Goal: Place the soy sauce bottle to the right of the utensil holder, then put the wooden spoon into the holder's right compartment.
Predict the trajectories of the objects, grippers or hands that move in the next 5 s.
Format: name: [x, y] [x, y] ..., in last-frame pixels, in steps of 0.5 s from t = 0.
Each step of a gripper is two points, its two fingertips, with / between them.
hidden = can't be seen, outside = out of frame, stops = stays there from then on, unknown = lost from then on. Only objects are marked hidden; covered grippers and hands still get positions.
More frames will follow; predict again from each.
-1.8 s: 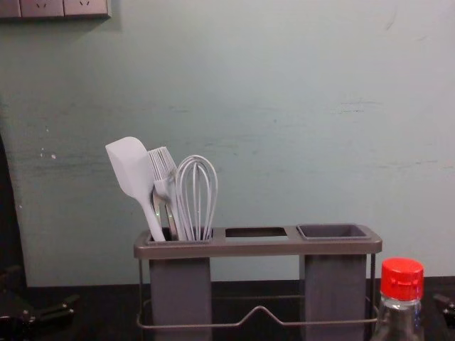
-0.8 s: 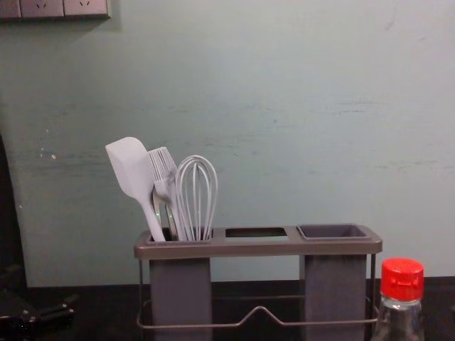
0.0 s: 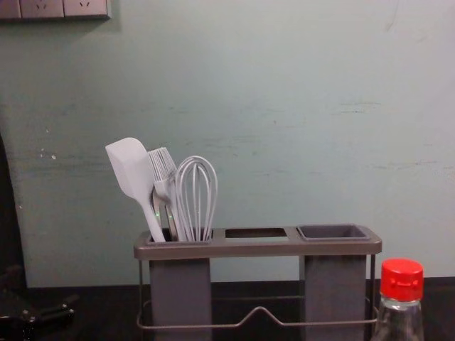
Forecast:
soy sauce bottle with red cap: [400, 305] [400, 305] [400, 305] [400, 305] [400, 305] [400, 305] [408, 302] [417, 298] [433, 295] hidden [452, 310]
right gripper: outside outside outside [379, 340]/[448, 320] [352, 317]/[424, 283] [341, 301]/[406, 274] [355, 286]/[407, 264] [370, 270]/[408, 255] [395, 257]/[424, 245] [438, 245]/[449, 233] [448, 235]/[454, 223]

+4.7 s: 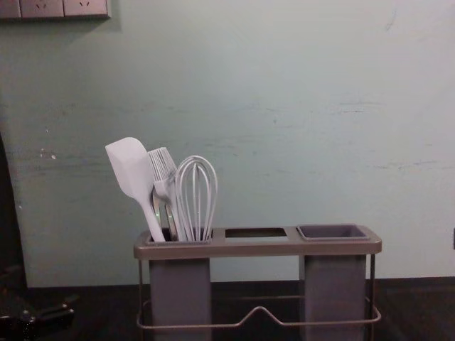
soy sauce bottle with red cap: hidden [452, 310] [438, 283] [424, 282] [414, 283] [412, 286] stops
right gripper: [454, 239]/[454, 227] [443, 232]/[454, 221] [407, 231]/[426, 220] [390, 232]/[409, 221] [382, 232]/[402, 223] [378, 234]/[410, 220] [387, 230]/[430, 210] [410, 247]/[454, 222] outside outside outside

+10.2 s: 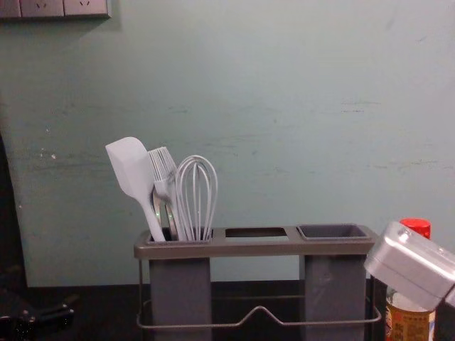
wooden spoon: hidden hidden hidden hidden hidden [314, 331] [343, 305] [359, 279] [371, 226] [390, 177] [397, 166]
right gripper: outside outside outside outside outside outside [387, 329]/[400, 315] [380, 316]/[393, 302] [393, 263]/[407, 250] [416, 216]/[429, 205] [425, 206]/[437, 195]

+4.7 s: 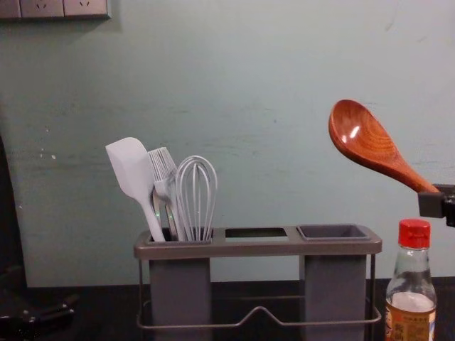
wooden spoon: [396, 165] [398, 166] [398, 162] [365, 141] [323, 131] [297, 134] [285, 137] [287, 146] [292, 154] [301, 157] [303, 166]
right gripper: [424, 205]/[436, 194] [425, 207]/[437, 196] [419, 198]/[432, 189] [367, 159]/[381, 152] [320, 142]/[335, 137] [294, 143]/[309, 139] [282, 146]/[298, 143] [283, 155]/[299, 152] [288, 164]/[304, 160] [297, 168]/[312, 165] [299, 173]/[316, 168]

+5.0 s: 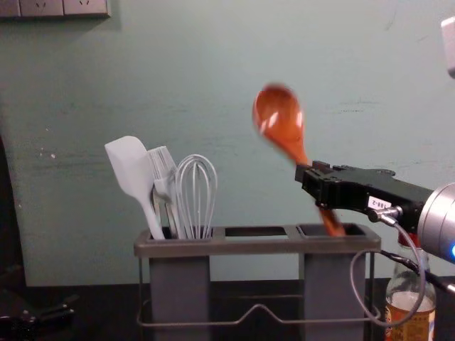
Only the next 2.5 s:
wooden spoon: [303, 166] [316, 235] stops
right gripper: [299, 173]/[316, 168] [290, 161]/[331, 156] [332, 177]/[389, 163] outside outside outside

